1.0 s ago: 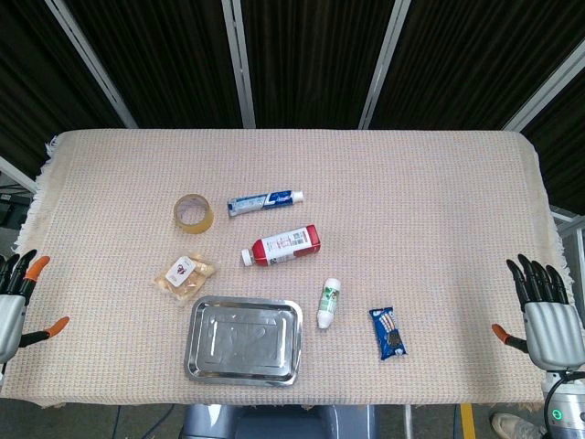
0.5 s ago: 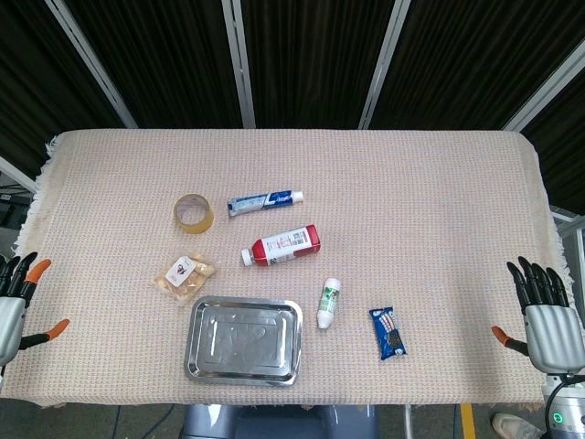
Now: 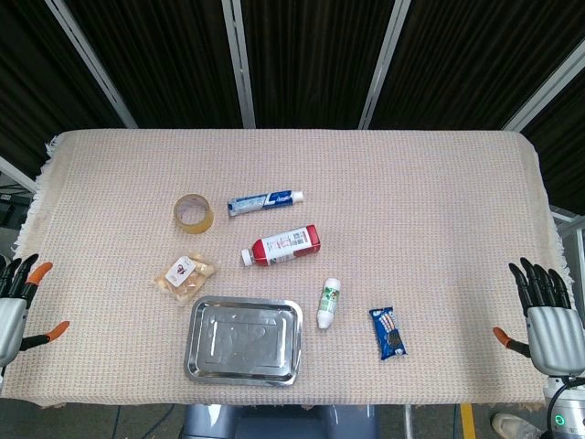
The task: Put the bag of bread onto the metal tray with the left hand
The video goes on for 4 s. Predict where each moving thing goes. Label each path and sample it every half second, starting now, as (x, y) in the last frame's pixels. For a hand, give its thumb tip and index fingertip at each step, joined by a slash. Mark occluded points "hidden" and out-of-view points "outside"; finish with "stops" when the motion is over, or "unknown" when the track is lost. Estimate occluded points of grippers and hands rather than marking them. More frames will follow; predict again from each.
clear bag of bread: (186, 276) (186, 276) (186, 276) (186, 276) (189, 275) (195, 275) (226, 307) (243, 331) (231, 328)
left robot hand: (69, 323)/(51, 264) (83, 319)/(73, 262) (125, 307)/(129, 248) (168, 301)/(182, 247) (183, 297)/(198, 254) (186, 294)/(201, 257) (213, 325)/(235, 285) (233, 346)/(257, 289) (217, 330)/(234, 269)
right robot hand: (495, 328)/(510, 264) (495, 330)/(511, 265) (500, 332)/(517, 266) (505, 334)/(524, 269) stops

